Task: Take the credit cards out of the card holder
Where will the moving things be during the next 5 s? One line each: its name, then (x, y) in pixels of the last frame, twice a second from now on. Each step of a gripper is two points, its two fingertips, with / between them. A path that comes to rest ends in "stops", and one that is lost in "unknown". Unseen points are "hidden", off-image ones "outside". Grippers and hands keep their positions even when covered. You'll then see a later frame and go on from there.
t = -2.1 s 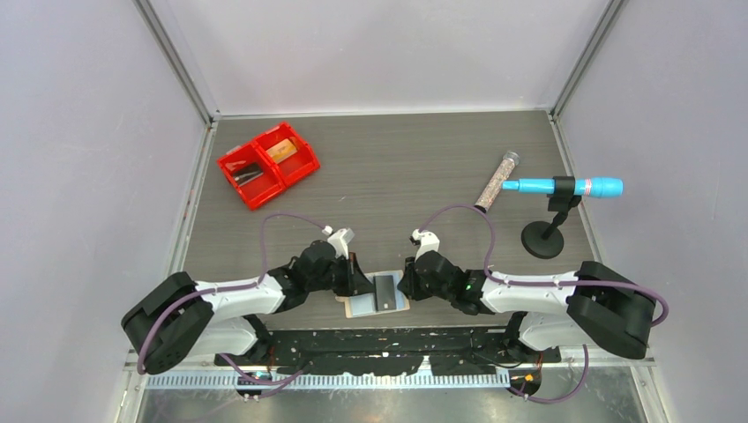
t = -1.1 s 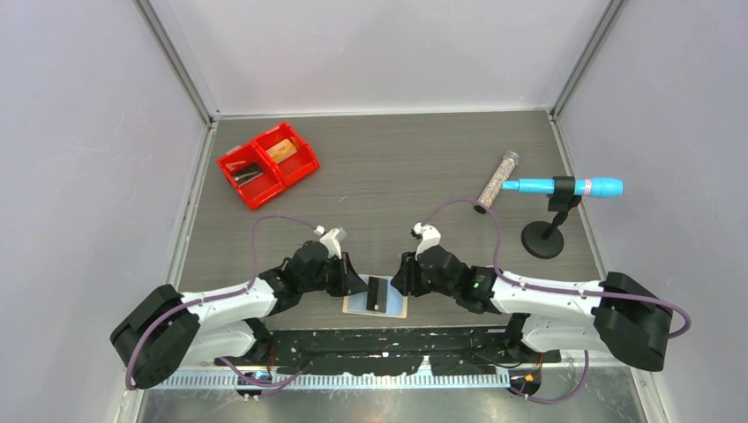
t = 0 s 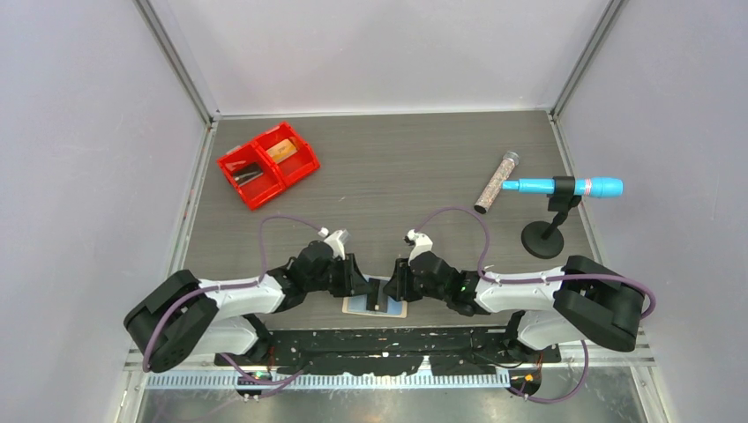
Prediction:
black credit card: (378, 296) (378, 294) (366, 289) (364, 292) (369, 305) (371, 301) (380, 271) (385, 254) (381, 256) (370, 245) (338, 221)
robot's left gripper: (367, 288)/(372, 288) (371, 287)/(372, 287) (358, 285)/(359, 285) (359, 285)/(359, 285) (365, 300)/(366, 300) (363, 295)/(367, 299) (345, 269)/(357, 275) (358, 261)/(366, 264) (365, 258)/(366, 258) (365, 256)/(365, 256) (323, 215)/(324, 215)
robot's right gripper: (384, 290)/(392, 288) (385, 289)/(392, 288) (392, 291)/(400, 288) (386, 285)/(395, 274) (382, 299)/(388, 286) (378, 302)/(378, 301) (392, 268)/(392, 268) (394, 257)/(394, 257) (389, 260)/(390, 260) (390, 263)/(393, 260) (398, 269)/(405, 262)

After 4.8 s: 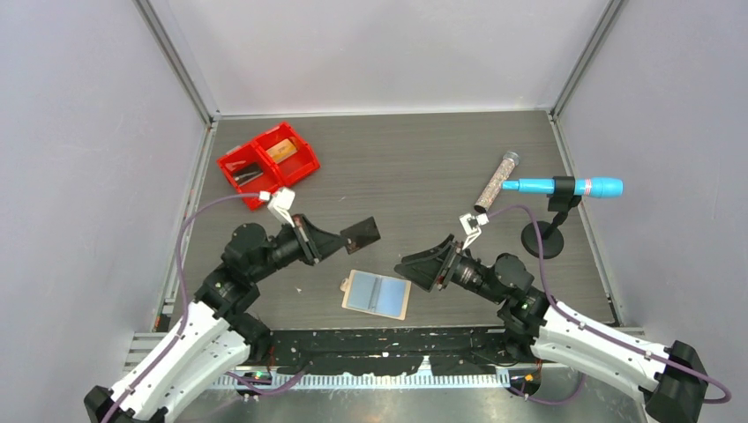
black credit card: (360, 235) (300, 197) (254, 168) (243, 163) (242, 164) (243, 165) (243, 169) (246, 173) stops
robot's left gripper: (346, 238)/(347, 238) (282, 187)/(282, 186) (248, 162)/(249, 161) (238, 158)/(238, 157) (237, 157)/(238, 156) (240, 157)/(240, 157) (241, 161)/(242, 160) (239, 161)/(242, 159) (238, 159)/(242, 156) (255, 154)/(260, 151) (304, 238)/(313, 236)
robot's right gripper: (396, 267)/(402, 259) (398, 275)/(407, 267) (395, 273)/(410, 263) (388, 264)/(408, 255) (387, 258)/(408, 251) (384, 252)/(404, 247) (382, 249)/(403, 243) (381, 249)/(401, 243) (381, 248)/(401, 243) (388, 251)/(408, 252) (402, 262)/(419, 264)

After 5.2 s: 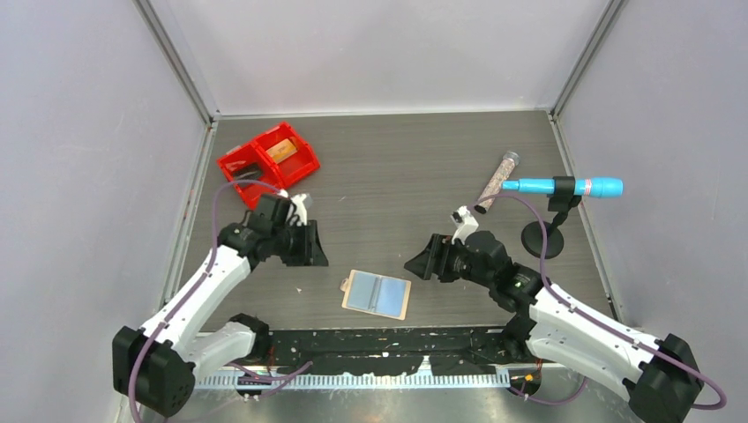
robot's left gripper: (317, 262)/(327, 261) (337, 276)/(349, 276) (343, 281)/(353, 282) (350, 292)/(352, 292) (353, 292)/(354, 292) (351, 295)/(352, 295) (350, 294)/(351, 294) (348, 294)/(350, 294) stops
robot's right gripper: (406, 265)/(423, 265) (412, 270)/(429, 270) (413, 271)/(431, 272) (411, 278)/(430, 279) (382, 290)/(404, 286) (359, 297)/(388, 289) (363, 300)/(393, 292) (362, 299)/(391, 291) (368, 298)/(394, 291) (372, 296)/(398, 290) (375, 293)/(402, 287)

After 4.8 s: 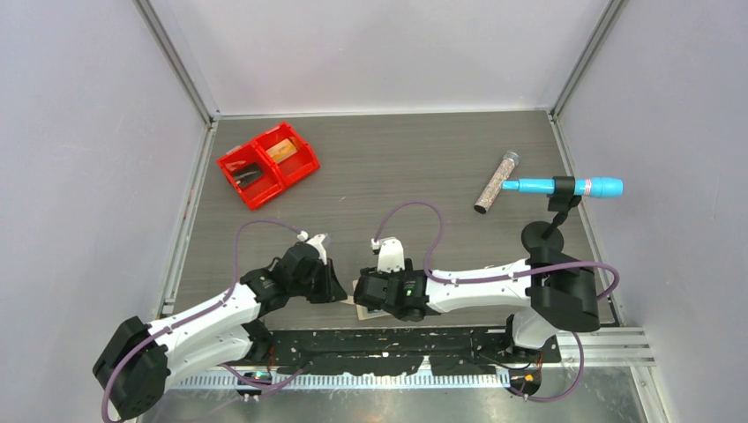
robot's right gripper: (373, 294)/(399, 288) (394, 291)/(421, 287) (380, 287)/(405, 282) (360, 297)/(387, 288) (361, 300)/(387, 291) (364, 299)/(389, 290) (368, 298)/(393, 289) (373, 293)/(399, 286) (384, 292)/(410, 285) (387, 290)/(414, 283) (395, 287)/(411, 283)

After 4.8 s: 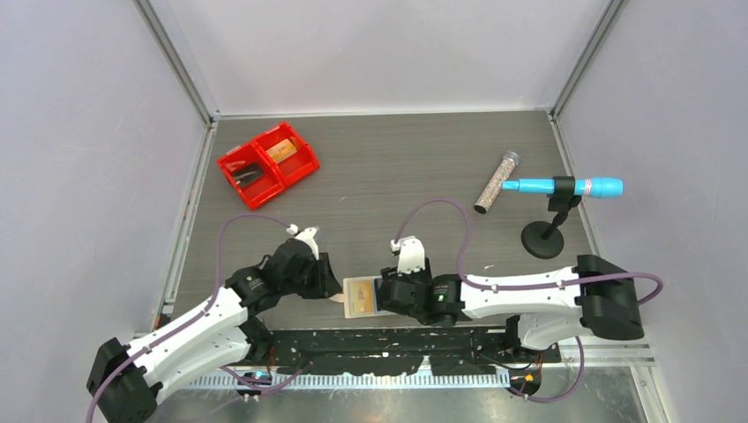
robot's left gripper: (332, 288)/(340, 288) (351, 285)/(359, 284) (365, 284)/(371, 284) (367, 286)/(373, 285) (368, 289)/(374, 288) (373, 290)/(378, 289) stops
robot's right gripper: (391, 289)/(414, 283) (396, 286)/(404, 284) (387, 285)/(393, 284) (391, 289)/(396, 288) stops

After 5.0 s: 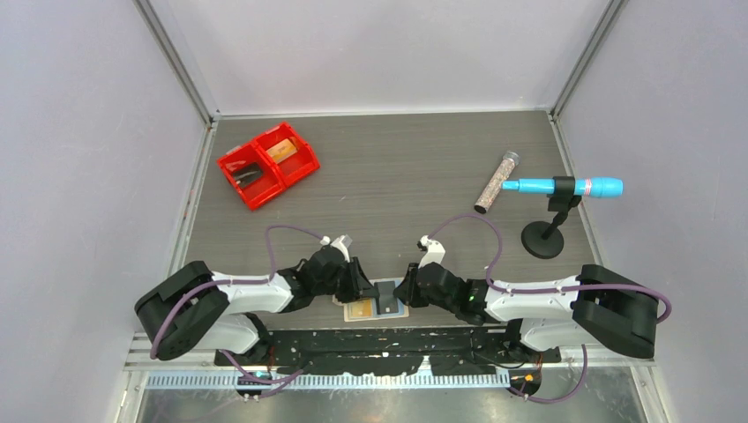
black credit card: (387, 297) (387, 297) (387, 298) (385, 298) (368, 293) (373, 297) (383, 305) (386, 305) (384, 287) (386, 267) (386, 261)
robot's left gripper: (374, 294)/(378, 293) (377, 293)/(378, 293) (378, 292)/(378, 292) (375, 292)/(375, 292) (360, 288)/(360, 288) (365, 291)/(365, 291) (380, 301)/(381, 301) (379, 302)/(381, 302) (367, 277)/(375, 281) (364, 273)/(370, 274) (370, 273)/(373, 273)
robot's right gripper: (395, 292)/(397, 292) (395, 292)/(398, 292) (398, 293)/(400, 293) (400, 293)/(403, 293) (407, 294)/(410, 293) (398, 286)/(407, 281) (394, 302)/(406, 284) (397, 301)/(397, 301) (393, 283)/(393, 282) (402, 267)/(402, 267) (402, 262)/(402, 262)

